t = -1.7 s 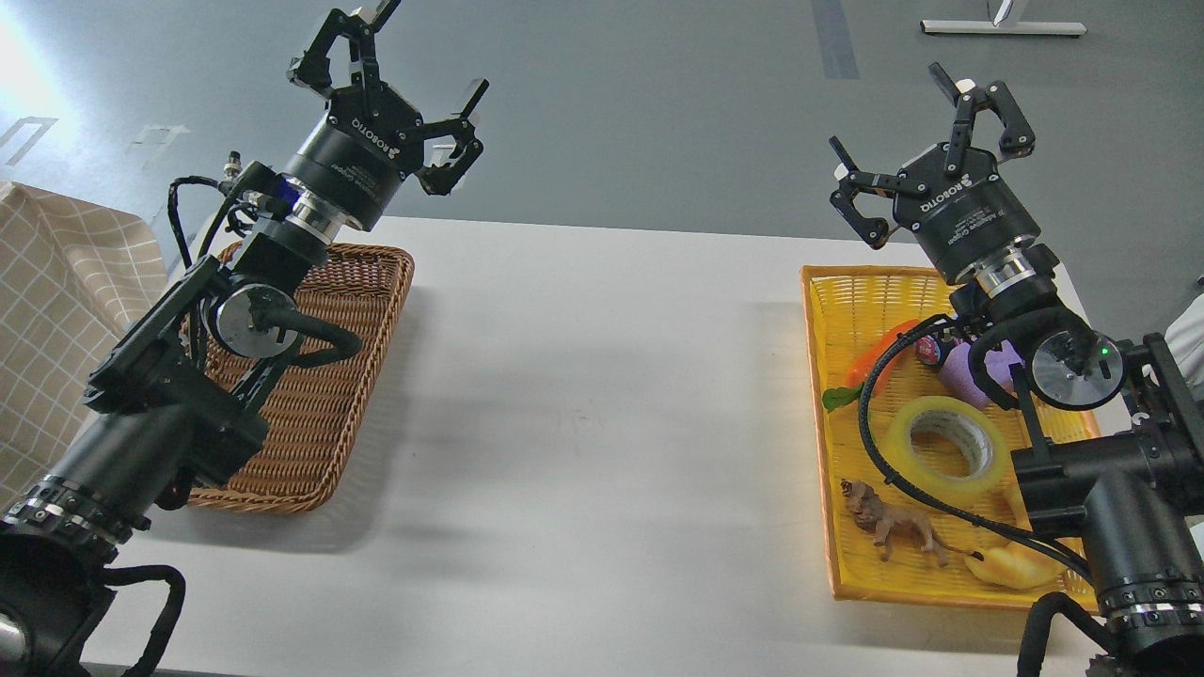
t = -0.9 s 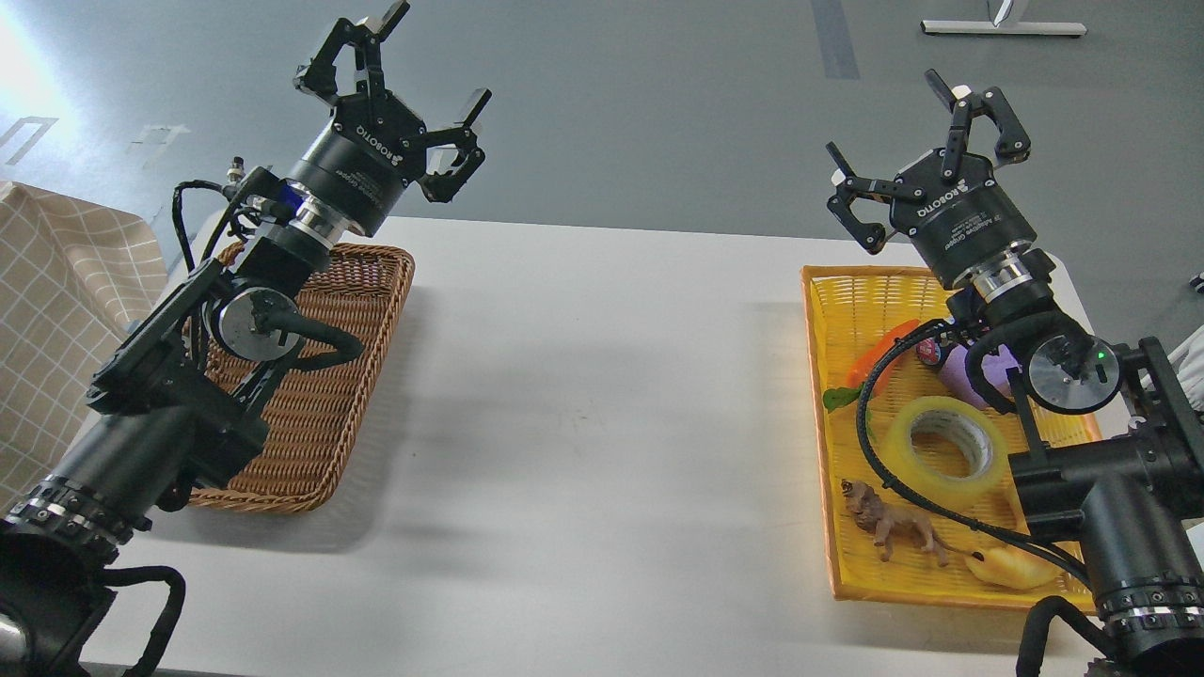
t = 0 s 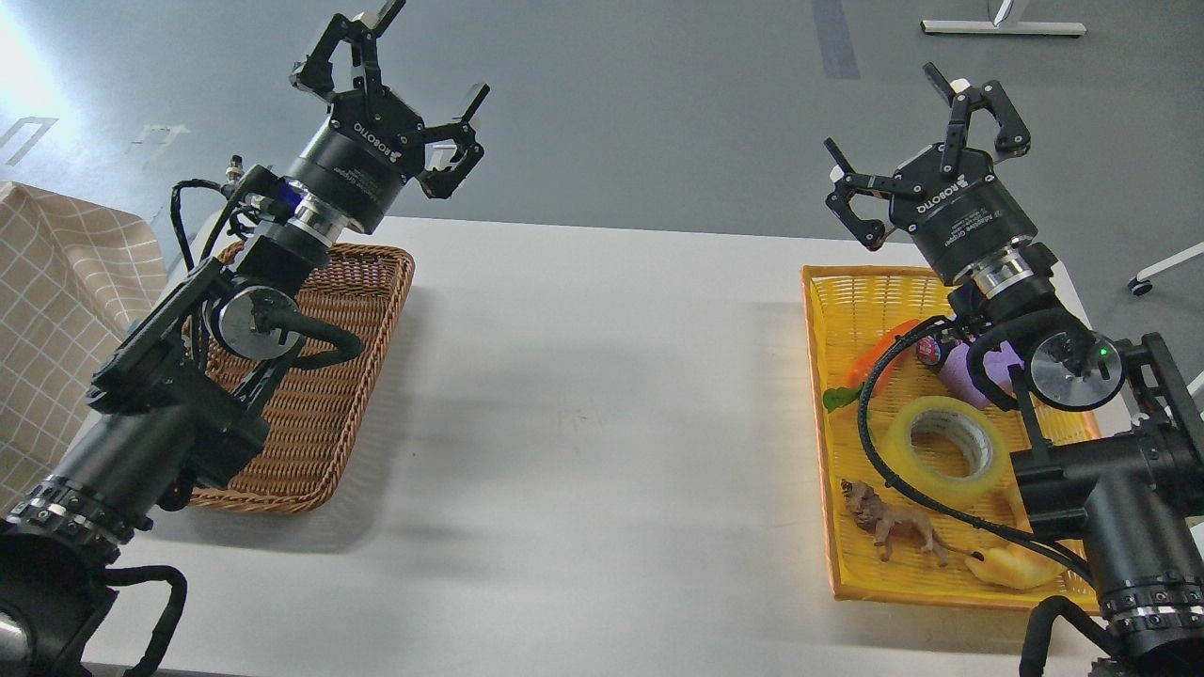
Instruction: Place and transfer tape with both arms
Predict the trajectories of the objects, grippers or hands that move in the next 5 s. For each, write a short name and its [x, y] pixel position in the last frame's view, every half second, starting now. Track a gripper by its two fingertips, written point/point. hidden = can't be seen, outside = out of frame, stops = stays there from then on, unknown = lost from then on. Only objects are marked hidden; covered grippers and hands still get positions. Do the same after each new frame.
robot's right gripper: [929, 67]/[837, 134] [929, 69]/[837, 135] [926, 70]/[834, 137] [900, 80]/[816, 153] [862, 112]/[825, 206] [914, 179]/[940, 246] [988, 306]/[1051, 347] [1011, 379]/[1092, 392] [975, 408]/[1052, 412] [969, 439]/[1030, 440] [966, 450]/[1005, 451]

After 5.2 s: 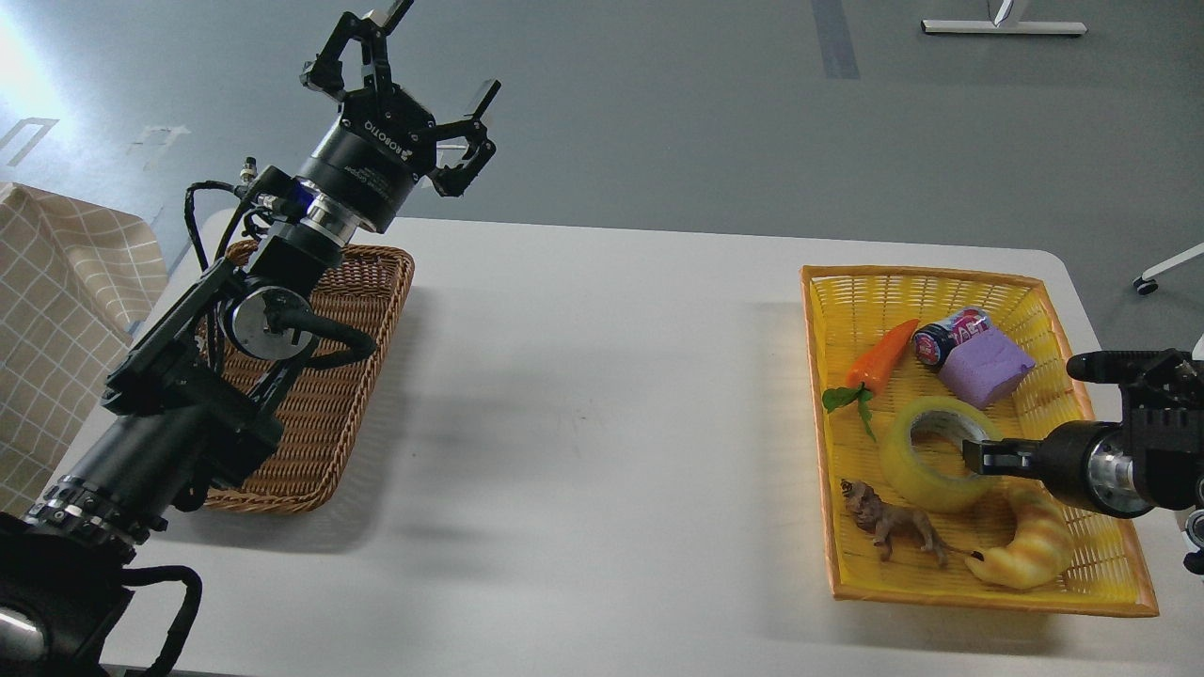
yellow tape roll: [942, 453] [937, 451] [941, 335] [788, 253] [698, 301] [609, 350] [600, 383] [606, 399] stops
robot's right gripper: [967, 451]/[994, 452] [975, 446]/[975, 446] [982, 321]/[982, 321] [840, 243]/[840, 243] [674, 263]/[674, 263] [626, 335]/[626, 335] [626, 369]/[630, 367] [627, 389]/[645, 382] [611, 390]/[672, 367] [605, 296]/[675, 283] [712, 85]/[782, 102]

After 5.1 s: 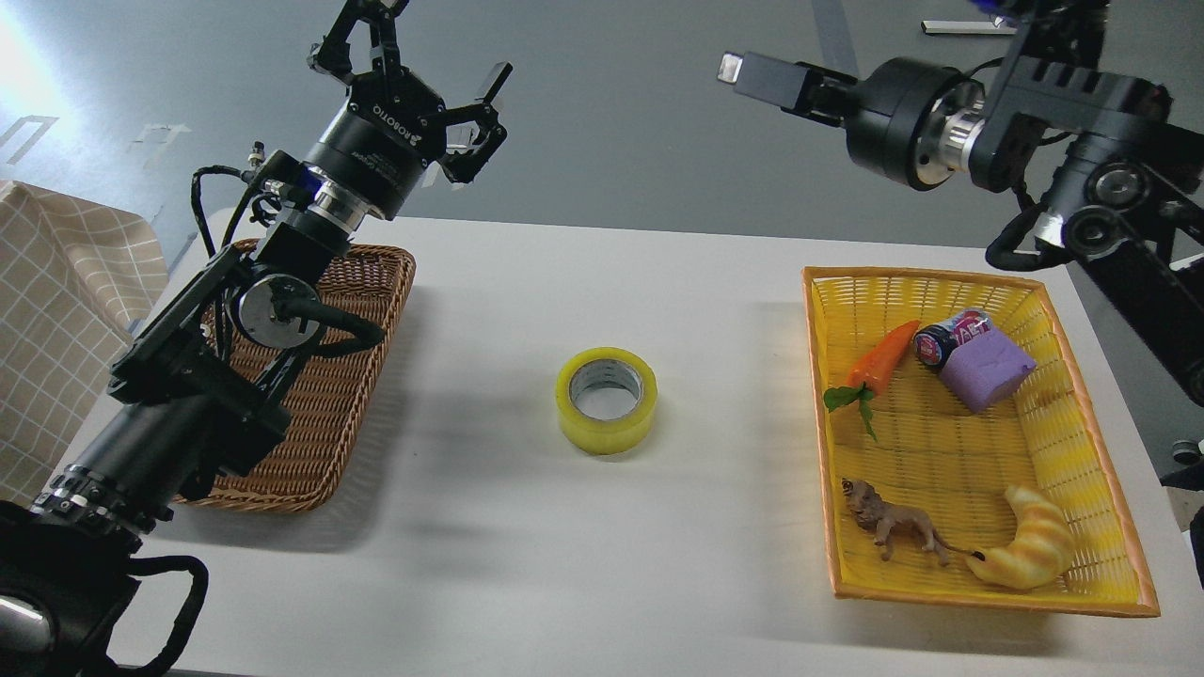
robot's left gripper: outside/[498, 60] outside/[498, 62] outside/[493, 62] outside/[477, 59] outside/[480, 61] outside/[484, 68] outside/[522, 76] [549, 3]/[556, 82] [606, 85]/[566, 116] [593, 167]/[533, 146] [577, 228]/[519, 192]
robot's right gripper: [739, 45]/[804, 76] outside outside [1180, 7]/[1044, 62] [1058, 76]/[946, 133] [1051, 72]/[939, 131] [1051, 75]/[939, 134] [1051, 82]/[939, 141] [1051, 86]/[939, 145] stops

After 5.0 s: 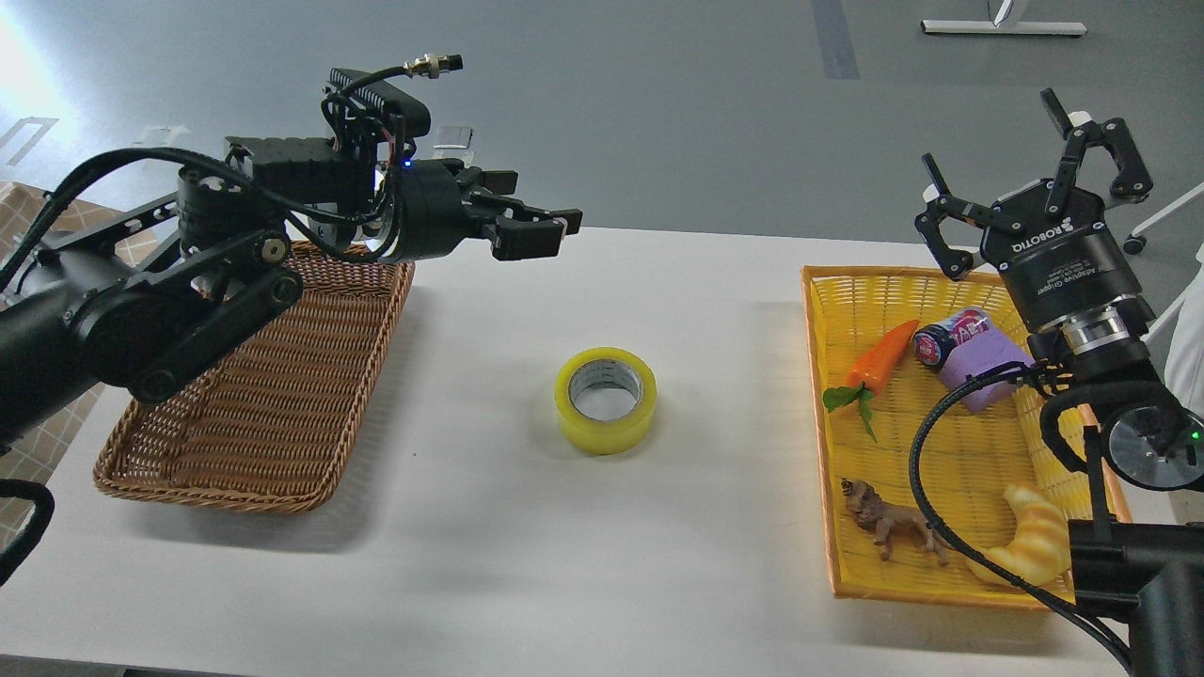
yellow tape roll: [606, 401] [606, 401] [606, 401] [606, 401] [606, 401] [606, 401] [606, 401] [602, 373] [593, 311] [515, 210] [377, 235]
robot's left gripper: [577, 225]/[518, 189] [567, 269]/[509, 233] [590, 313]/[534, 278] [616, 347]/[560, 312] [608, 364]/[552, 332] [606, 377]/[550, 347] [595, 387]/[547, 362] [568, 386]/[568, 386] [571, 324]/[571, 324] [486, 178]/[486, 178] [334, 169]/[334, 169]
robot's right gripper: [1049, 92]/[938, 150] [1045, 106]/[936, 162] [1047, 131]/[940, 184] stops

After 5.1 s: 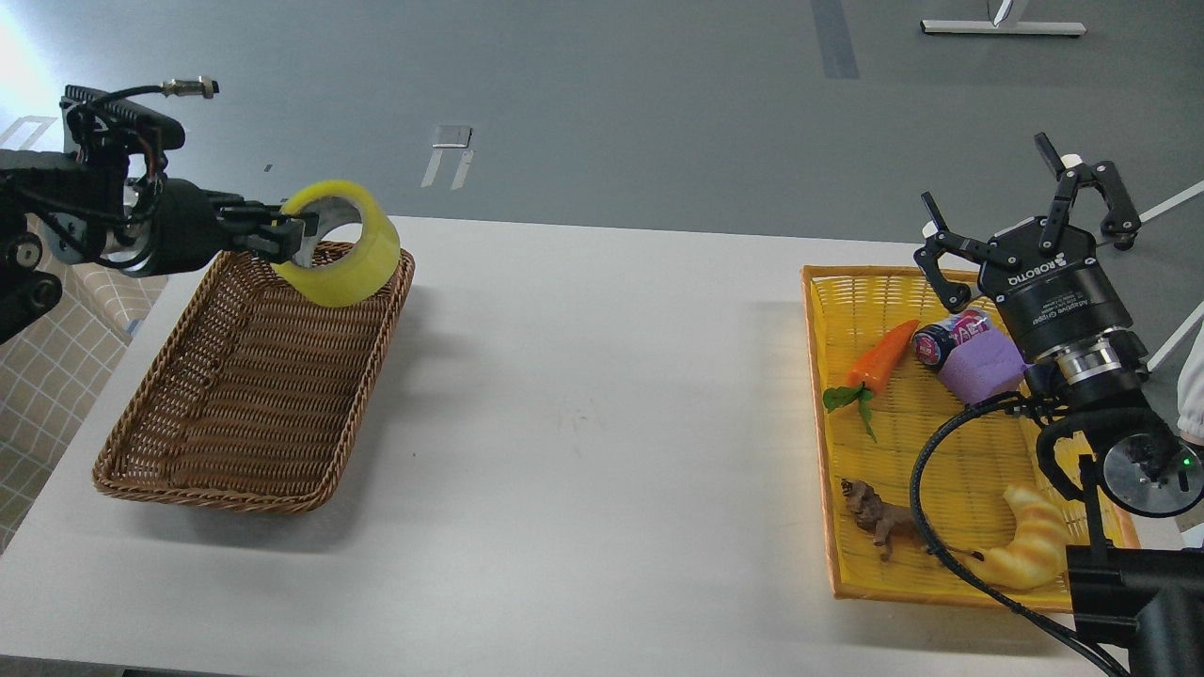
yellow tape roll: [337, 243] [281, 330] [267, 379] stops
robot's left gripper: [302, 225]/[302, 225] [234, 317]/[234, 317] [239, 361]/[239, 361] [252, 368]/[225, 359] [270, 361]/[222, 346] [305, 161]/[256, 166] outside outside outside/[501, 12] [451, 12]/[533, 90] [459, 70]/[537, 141]
robot's right gripper: [1042, 137]/[936, 189] [1040, 141]/[935, 192] [1040, 143]/[935, 194] [1040, 144]/[936, 196] [1041, 147]/[936, 198] [1042, 142]/[937, 194] [1042, 133]/[933, 188] [1030, 104]/[921, 166] [1038, 63]/[925, 130] [1040, 60]/[926, 127] [1004, 76]/[898, 141]

